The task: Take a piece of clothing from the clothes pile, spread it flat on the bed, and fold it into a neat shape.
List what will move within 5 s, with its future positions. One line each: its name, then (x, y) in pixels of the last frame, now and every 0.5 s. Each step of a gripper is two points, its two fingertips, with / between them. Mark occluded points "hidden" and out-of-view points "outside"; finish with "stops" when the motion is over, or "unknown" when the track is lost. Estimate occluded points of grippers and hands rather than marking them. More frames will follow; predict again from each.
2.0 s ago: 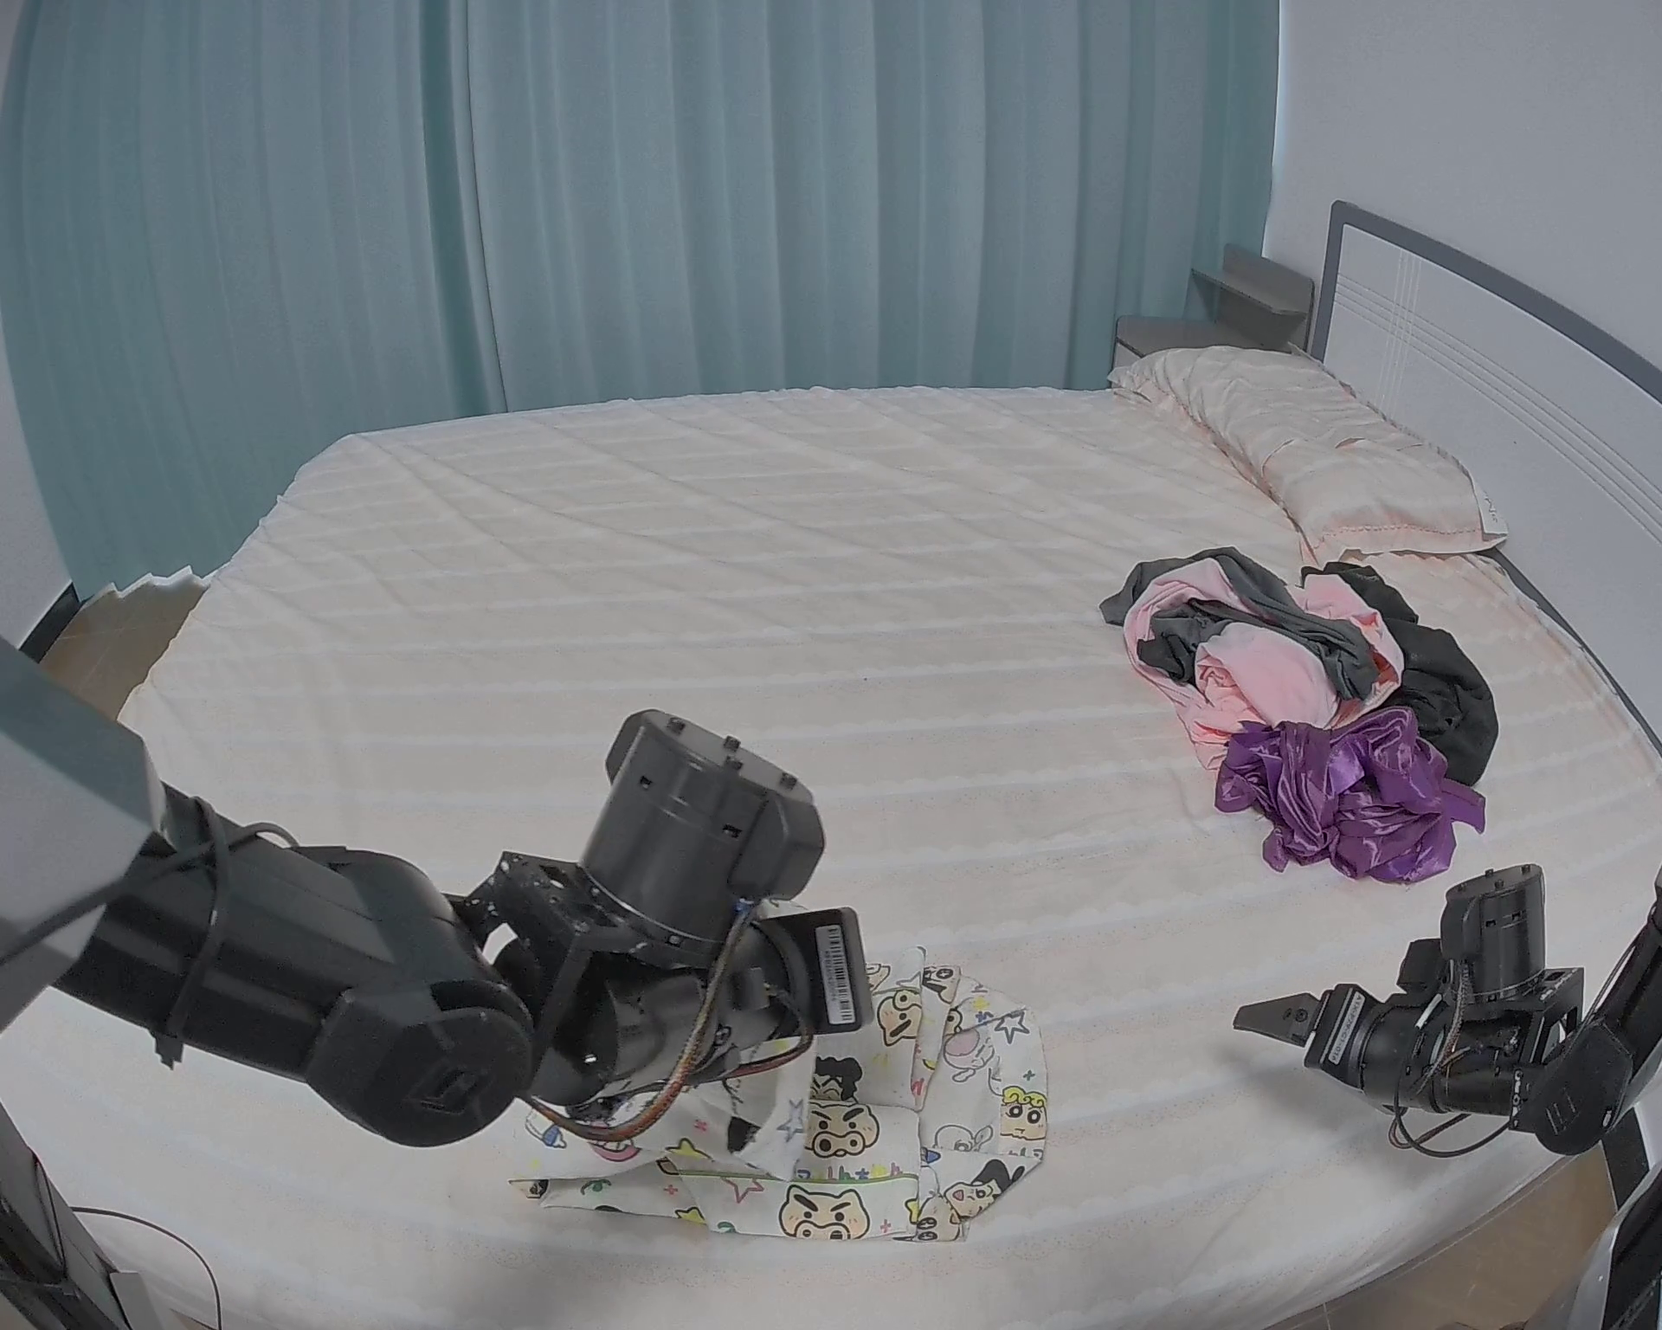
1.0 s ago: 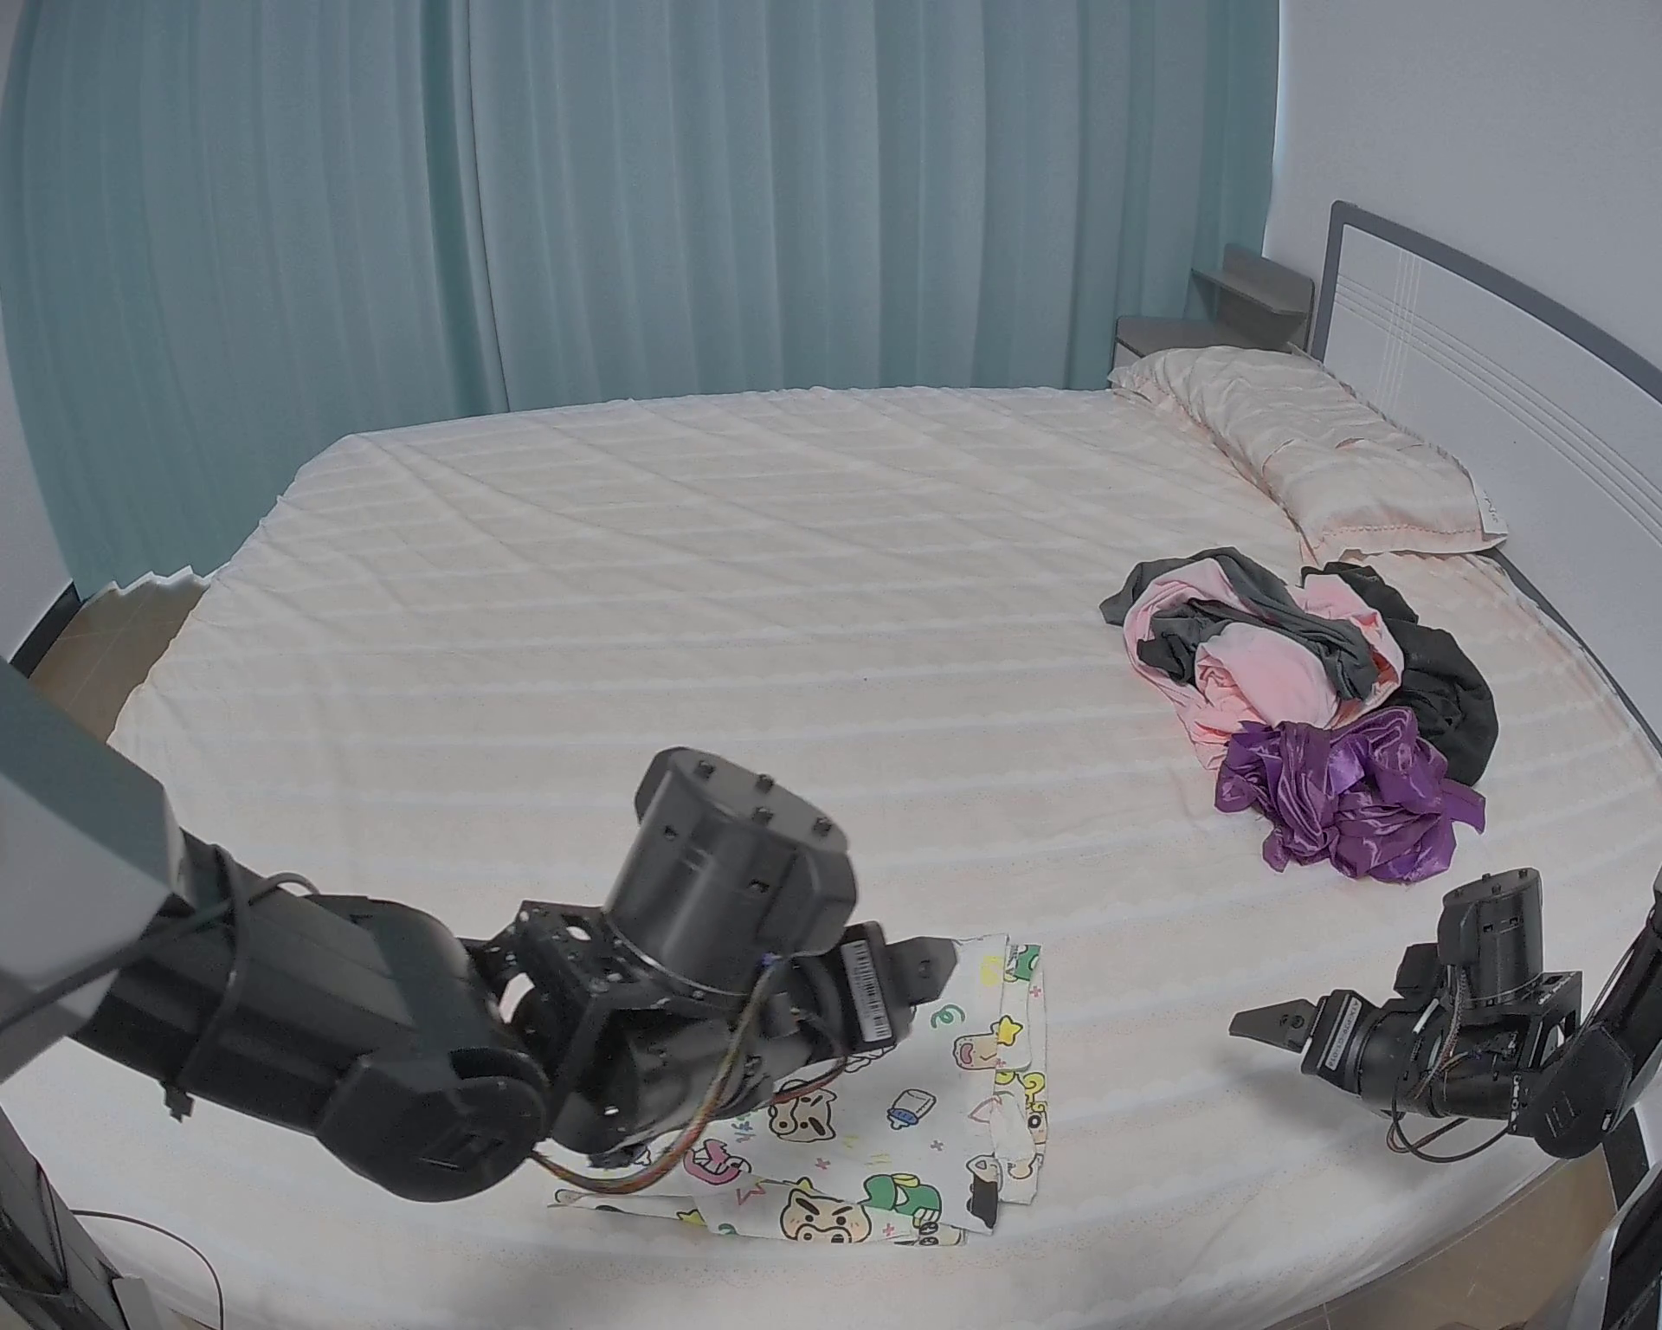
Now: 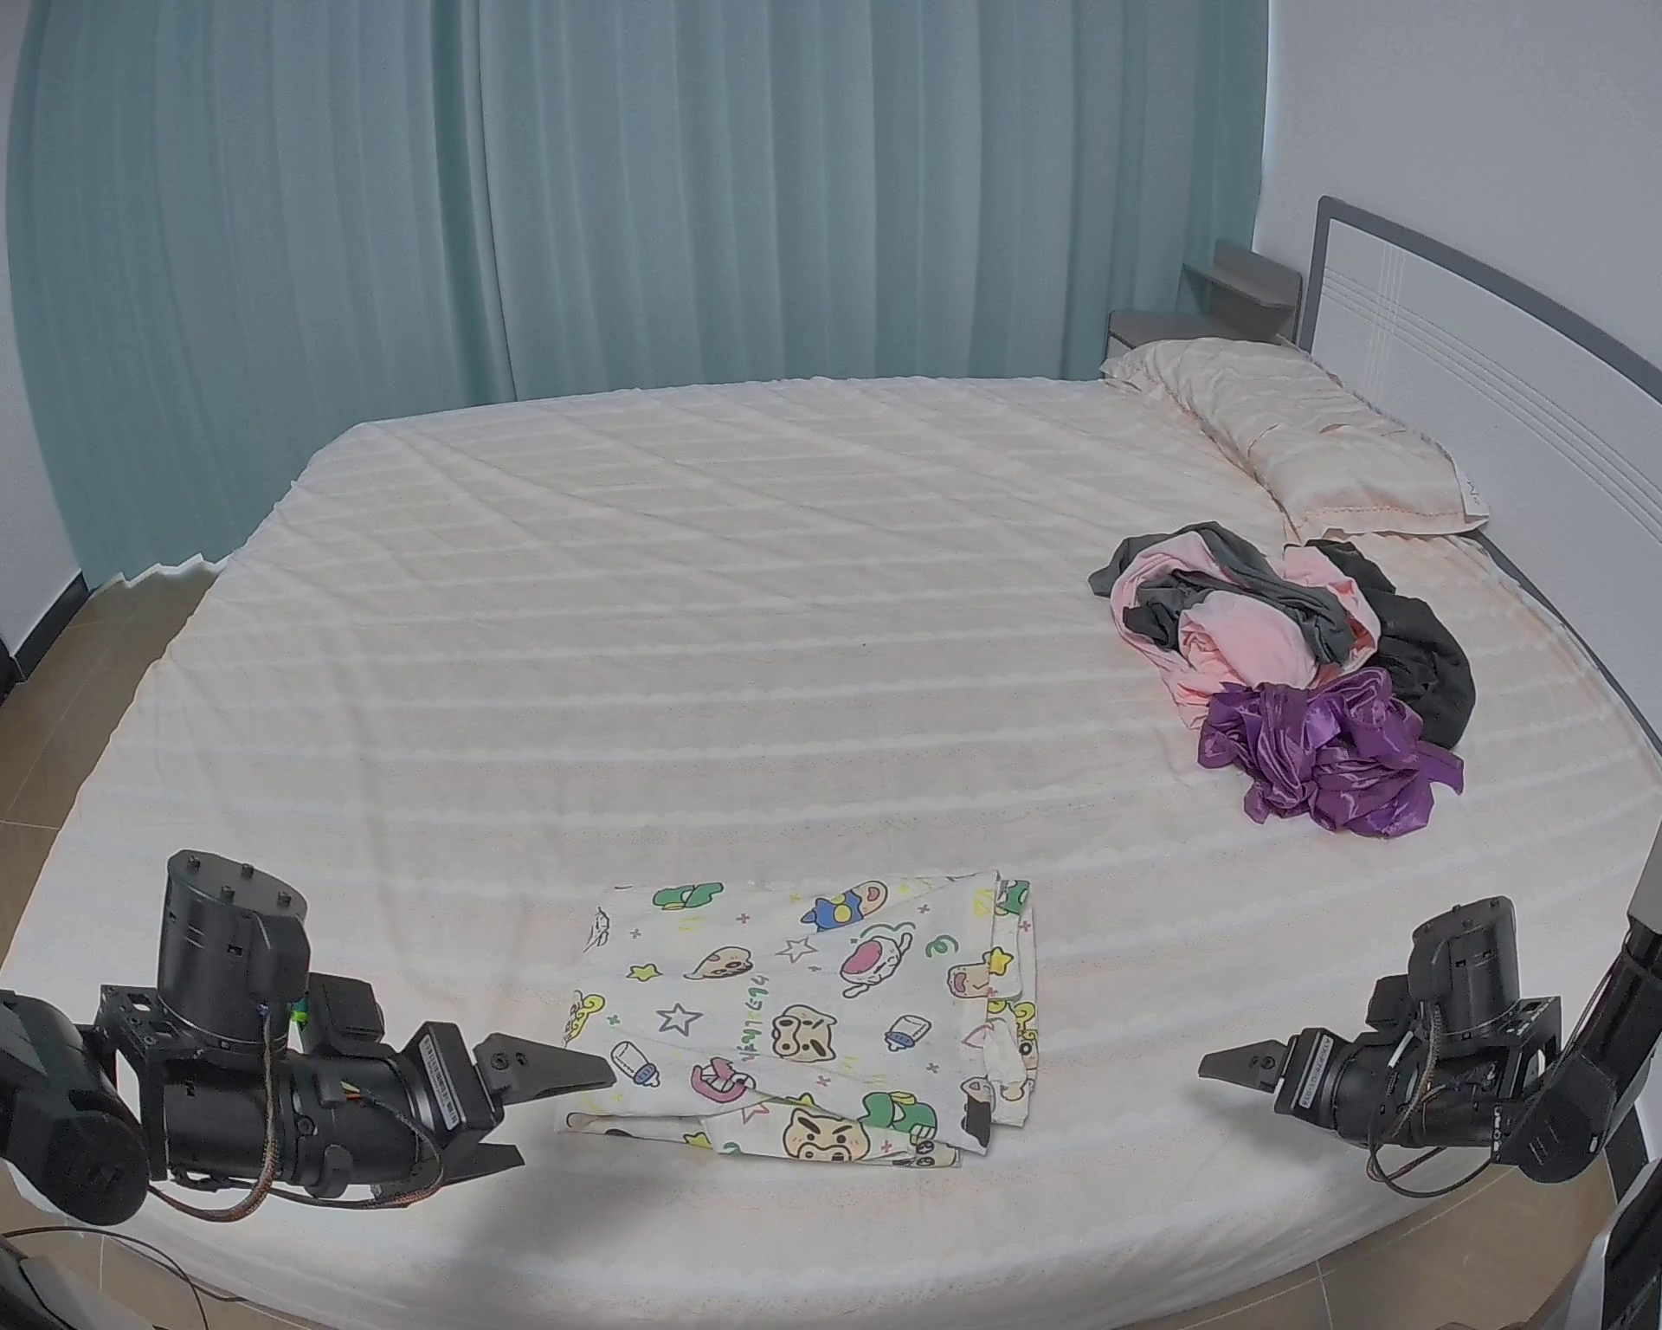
white cartoon-print garment: (800, 1018) (850, 1018) (862, 1025) stops
robot's left gripper: (516, 1153)/(609, 1076) (501, 1129)/(583, 1044) (518, 1126)/(596, 1043) (527, 1114)/(604, 1021) (533, 1105)/(605, 1006) (535, 1089)/(599, 981) stops
robot's right gripper: (1207, 1063)/(1294, 1103) (1135, 1051)/(1219, 1091) (1014, 1077)/(1105, 1109) (991, 1086)/(1084, 1114) (990, 1094)/(1084, 1121) (1001, 1091)/(1095, 1119) (976, 1125)/(1074, 1146) (973, 1120)/(1068, 1150) (990, 1110)/(1049, 1131) (1047, 1121)/(1052, 1123) (1096, 1087)/(1101, 1089)

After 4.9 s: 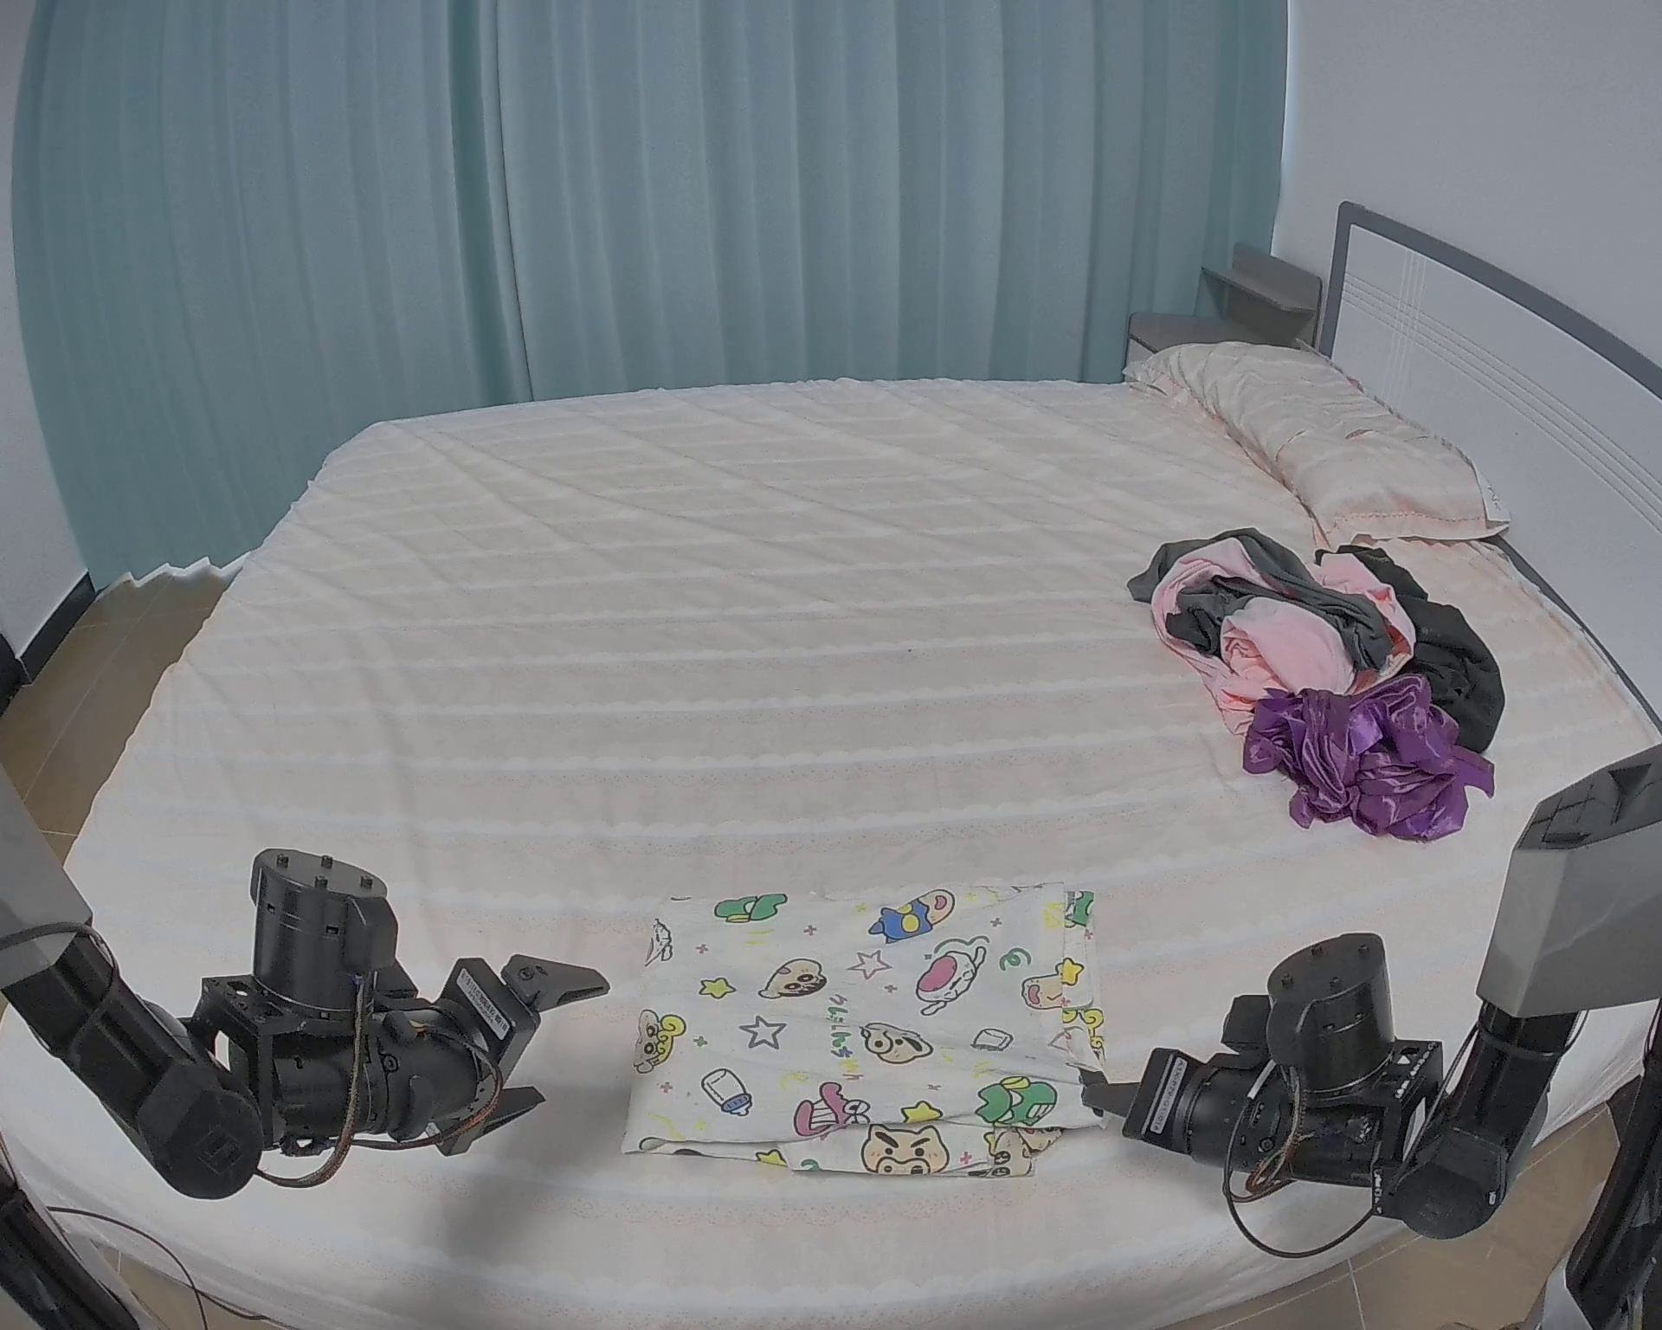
robot's right gripper: (1091, 1091)/(1096, 1093) (1116, 1092)/(1124, 1095) (1066, 985)/(1158, 1024) (1006, 869)/(1095, 921) (993, 872)/(1082, 923) (990, 861)/(1081, 913) (980, 872)/(1066, 919) (1055, 876)/(1059, 879) (1071, 851)/(1075, 855) (1076, 847)/(1101, 867) (1071, 894)/(1152, 954)

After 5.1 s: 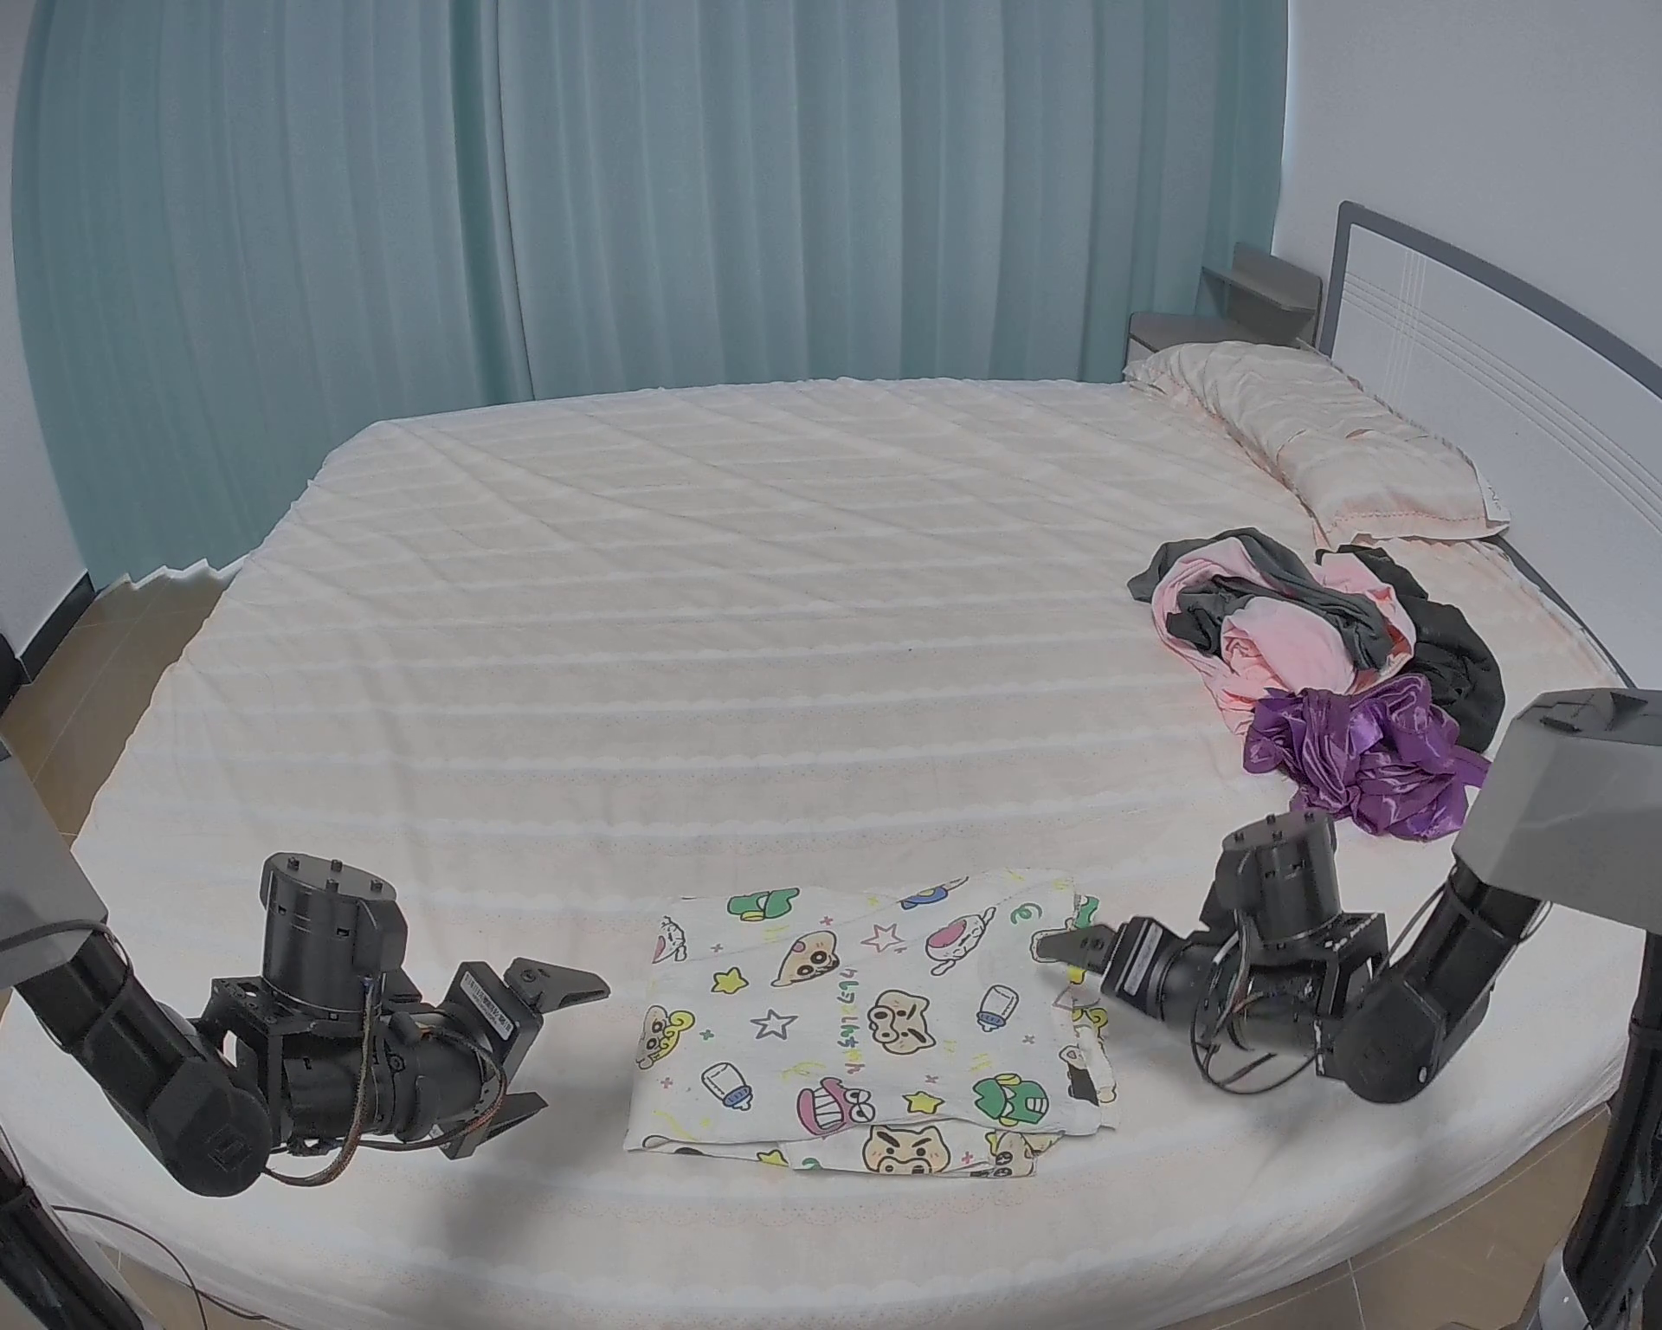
robot's left gripper: (540, 1099)/(603, 990) (539, 1103)/(602, 995) (540, 1103)/(605, 996) (540, 1104)/(605, 997) (540, 1104)/(605, 997) (541, 1104)/(605, 997) (543, 1103)/(608, 998) (594, 1044)/(682, 966) (647, 1047)/(749, 996) (652, 1049)/(755, 999) (703, 1030)/(710, 1027)
robot's right gripper: (1052, 938)/(1139, 994) (1031, 1058)/(1130, 1098) (1005, 1063)/(1103, 1100) (1062, 1096)/(1070, 1098) (1099, 1115)/(1104, 1116) (1122, 1127)/(1127, 1127) (1070, 1096)/(1170, 1114) (1060, 1020)/(1151, 1052) (1025, 1012)/(1114, 1043) (994, 1018)/(1086, 1047) (1039, 1036)/(1046, 1038)

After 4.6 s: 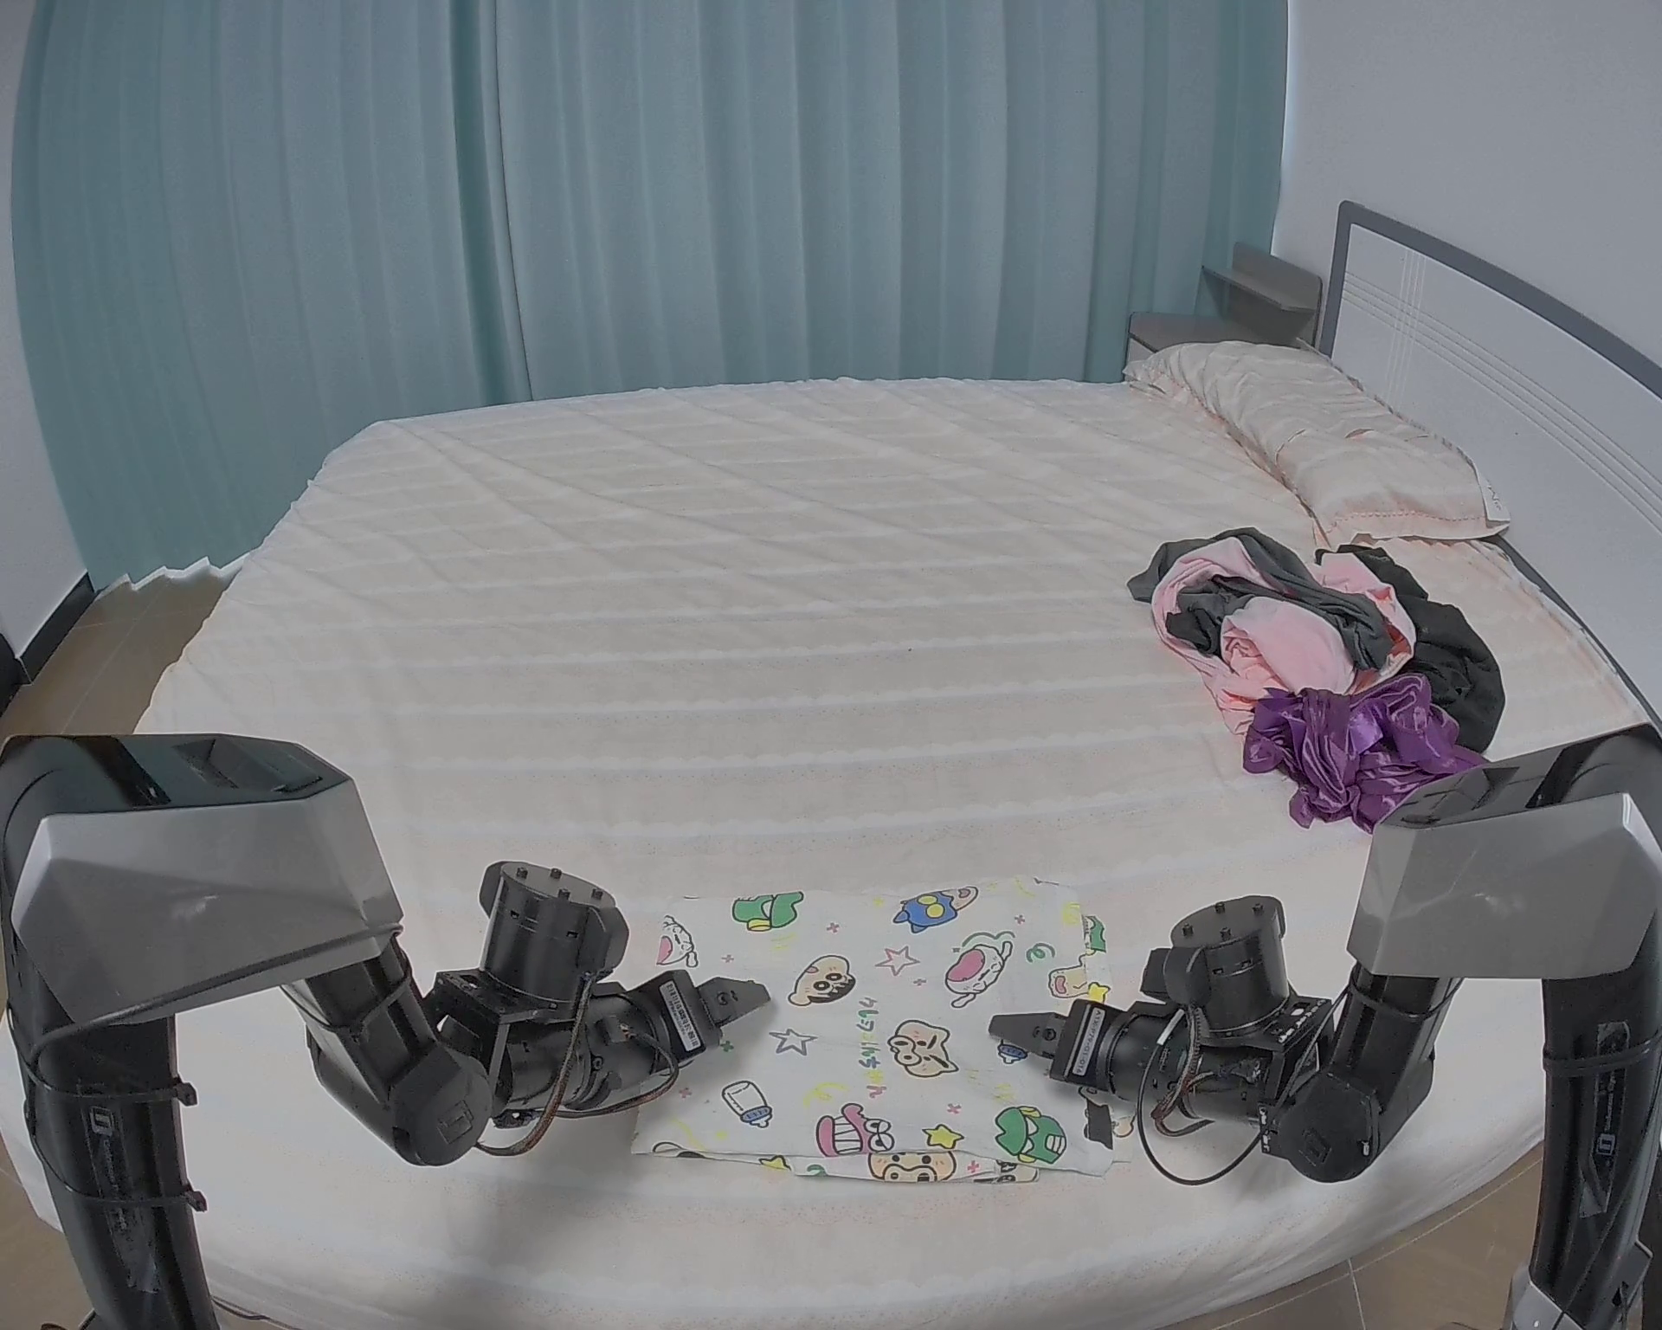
robot's left gripper: (657, 1046)/(760, 996) (700, 1029)/(708, 1025) (714, 1031)/(721, 1027) (715, 1018)/(723, 1013) (722, 1017)/(729, 1013) (723, 1015)/(730, 1010) (653, 1049)/(749, 983) (622, 1018)/(705, 936) (625, 1014)/(707, 931) (637, 1003)/(719, 919) (706, 984)/(787, 895)
robot's right gripper: (997, 1019)/(1078, 1045) (1041, 1031)/(1049, 1033) (1048, 1024)/(1056, 1027) (1068, 1002)/(1075, 1005) (1079, 988)/(1086, 991) (1089, 978)/(1096, 982) (1083, 979)/(1168, 1014) (1092, 1112)/(1185, 1109) (1128, 1140)/(1133, 1140) (1141, 1160)/(1155, 1156) (1098, 1155)/(1193, 1135)

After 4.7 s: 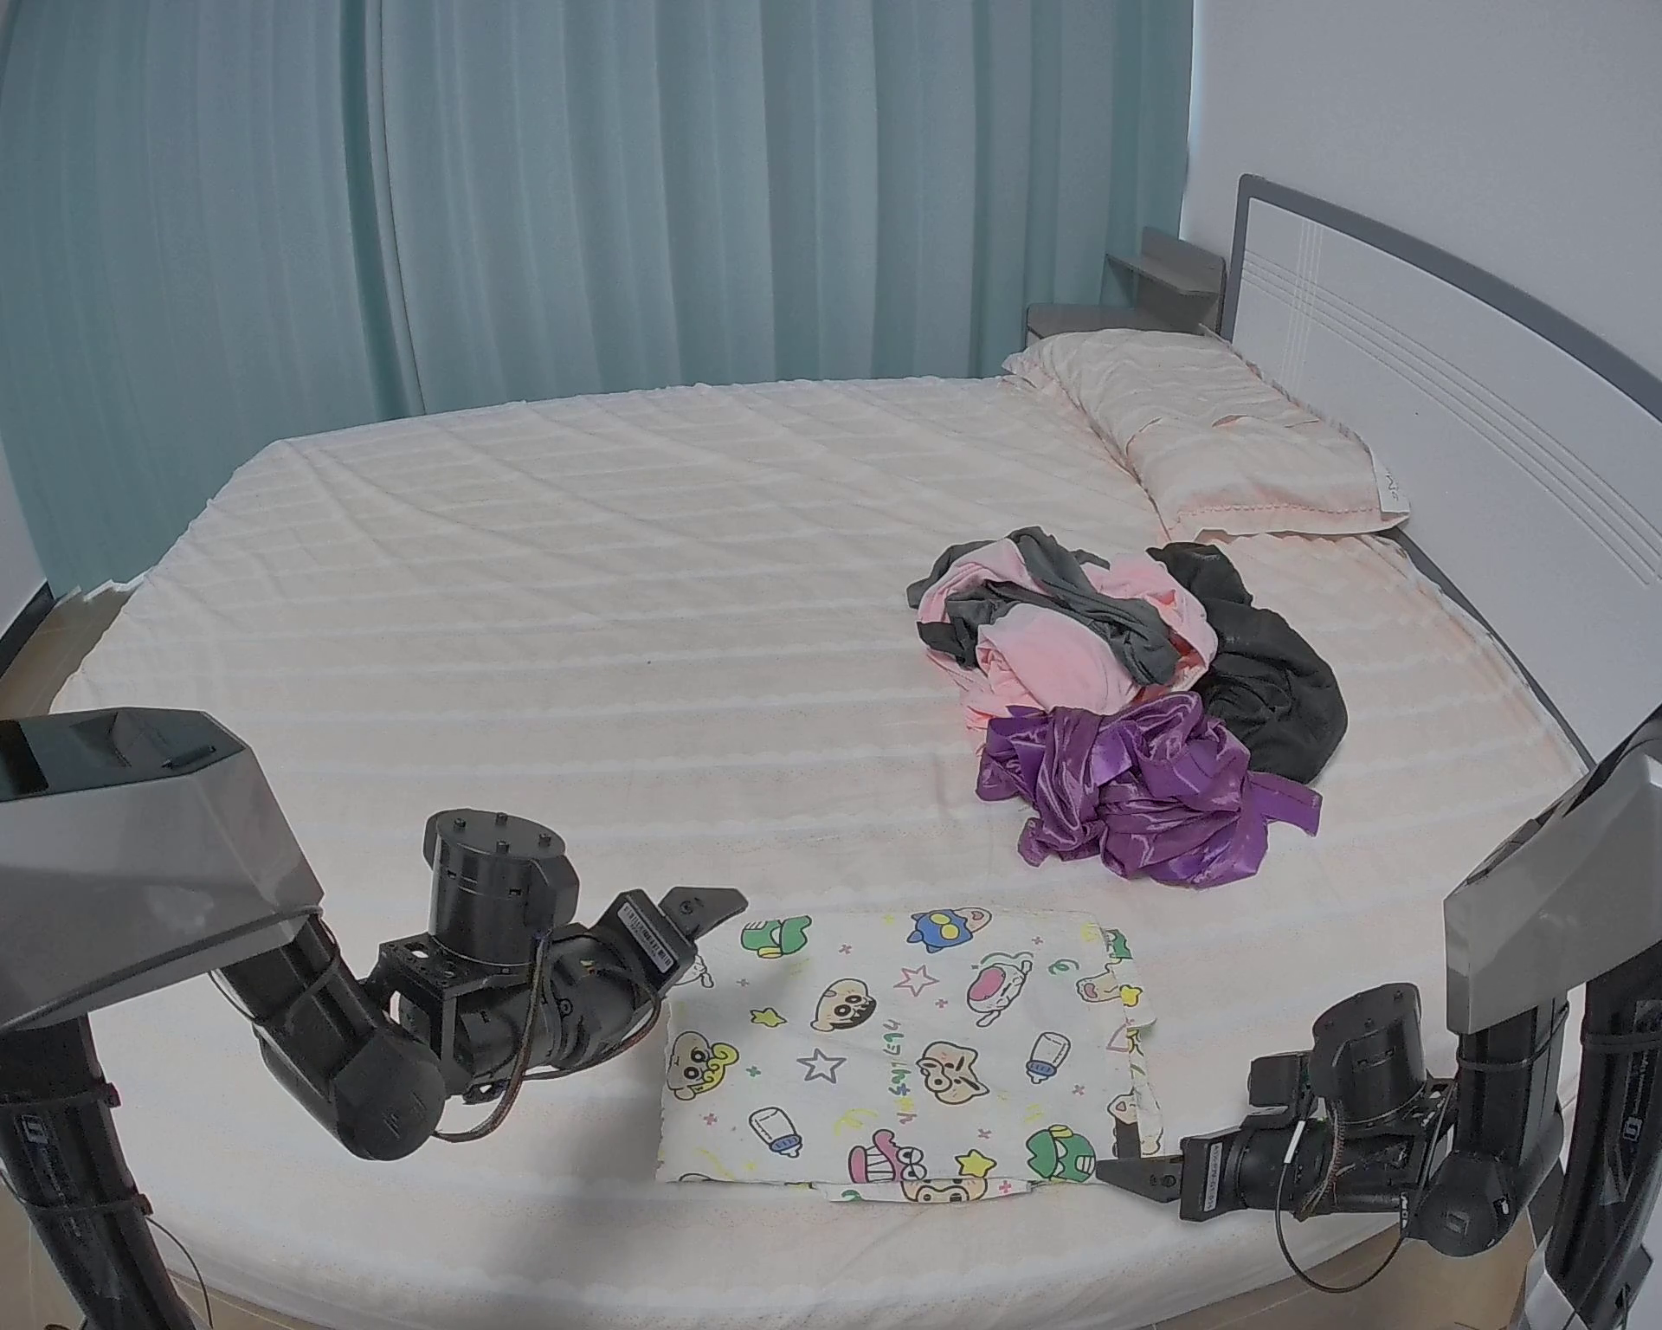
robot's left gripper: (654, 991)/(736, 904) (715, 1013)/(801, 930) (705, 1059)/(797, 984) (688, 1046)/(779, 967) (682, 1050)/(774, 972) (682, 1052)/(775, 974) (683, 1051)/(775, 974) (683, 1055)/(775, 978) (685, 1055)/(777, 979) (680, 1047)/(772, 969) (550, 896)/(646, 815)
robot's right gripper: (1106, 1164)/(1185, 1147) (1100, 1140)/(1193, 1120) (1107, 1016)/(1196, 1013) (1058, 901)/(1139, 932) (1028, 872)/(1103, 922) (1024, 892)/(1100, 941) (1067, 905)/(1071, 908) (1092, 887)/(1095, 890) (1083, 878)/(1115, 904) (1106, 906)/(1180, 961) (1237, 934)/(1314, 969)

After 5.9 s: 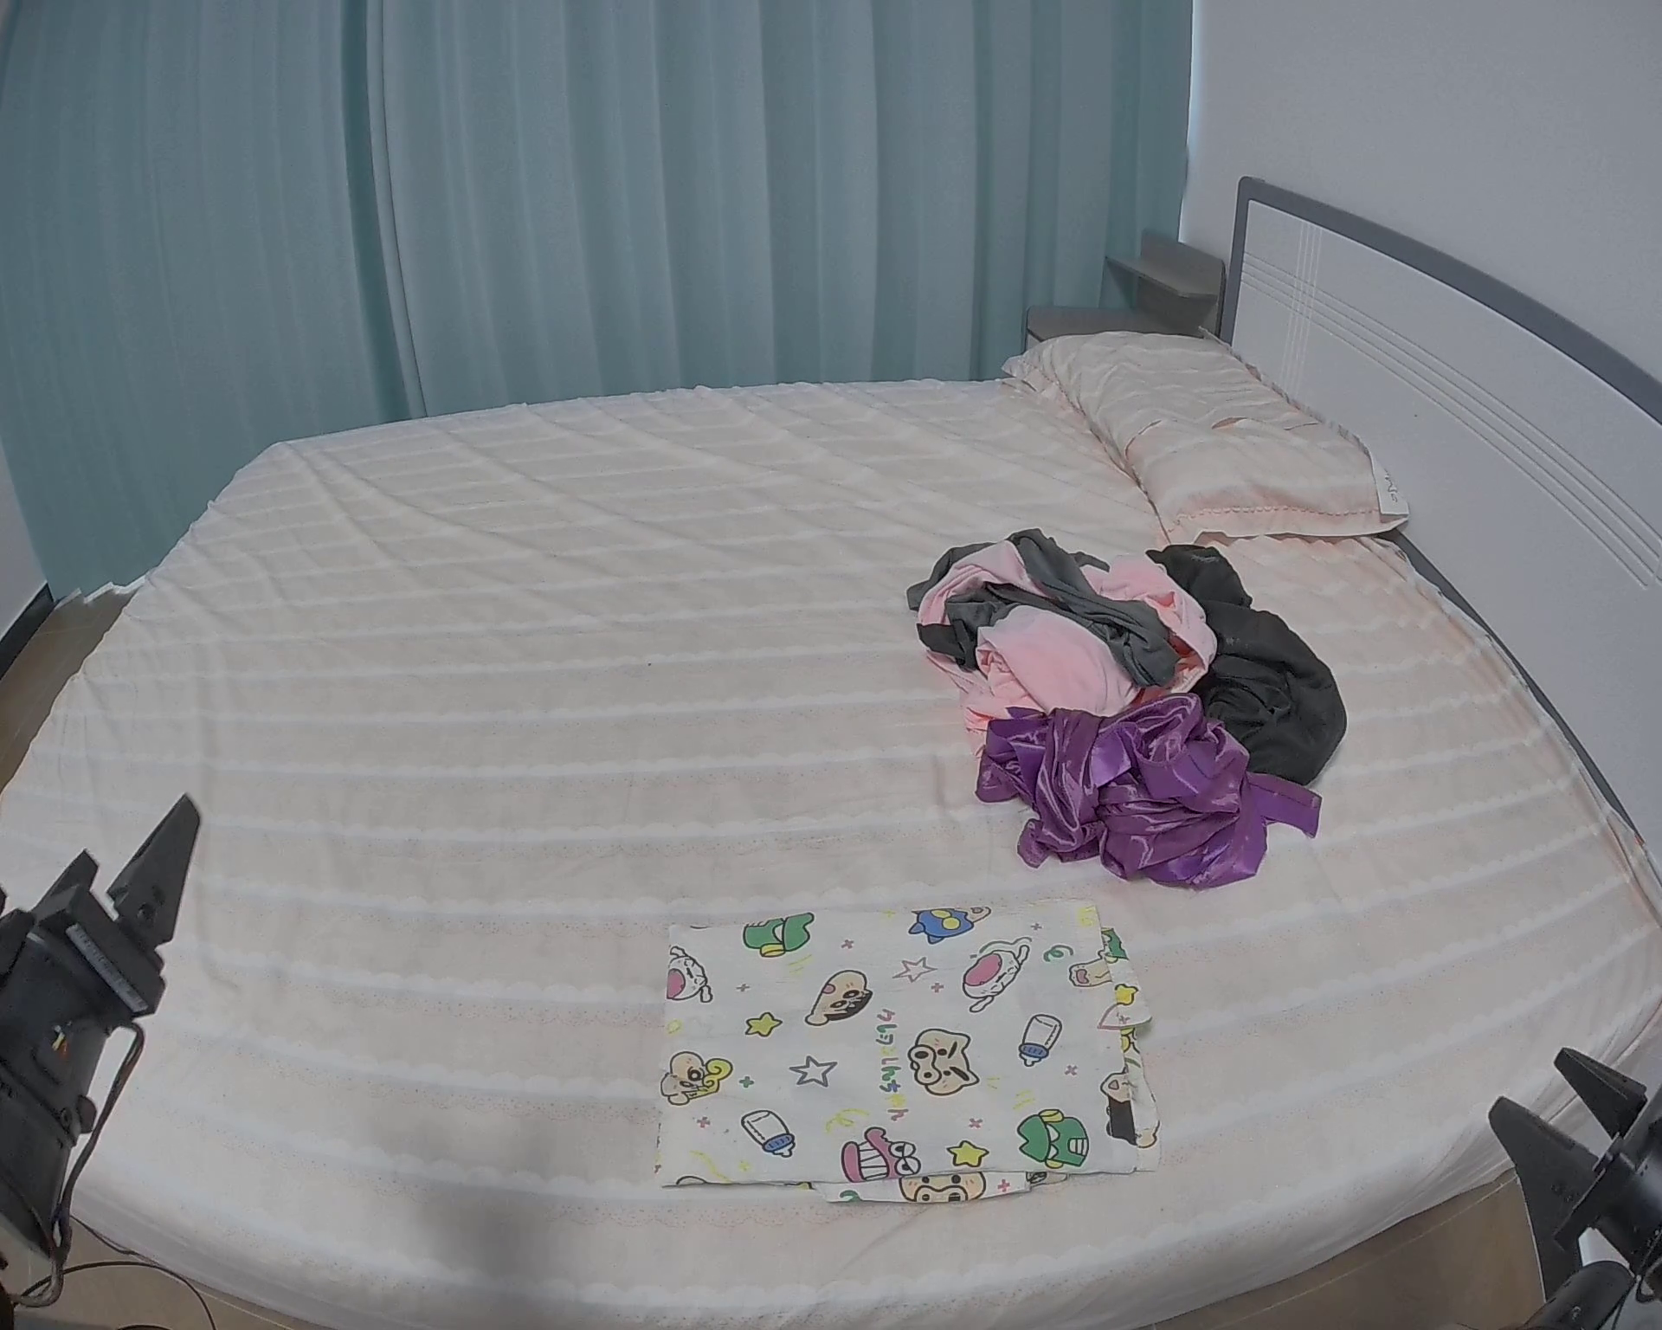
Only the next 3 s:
robot's left gripper: (93, 861)/(192, 808) outside/(85, 1010) outside/(45, 1075) (13, 1082)/(117, 1109) (55, 1086)/(168, 1146) (51, 1086)/(162, 1142) (47, 1085)/(156, 1136)
robot's right gripper: (1497, 1096)/(1558, 1053) (1541, 1129)/(1606, 1073) (1560, 1121)/(1644, 1056) (1532, 1164)/(1622, 1065) (1505, 1219)/(1599, 1081) (1535, 1154)/(1638, 1052) (1555, 1127)/(1644, 1062)

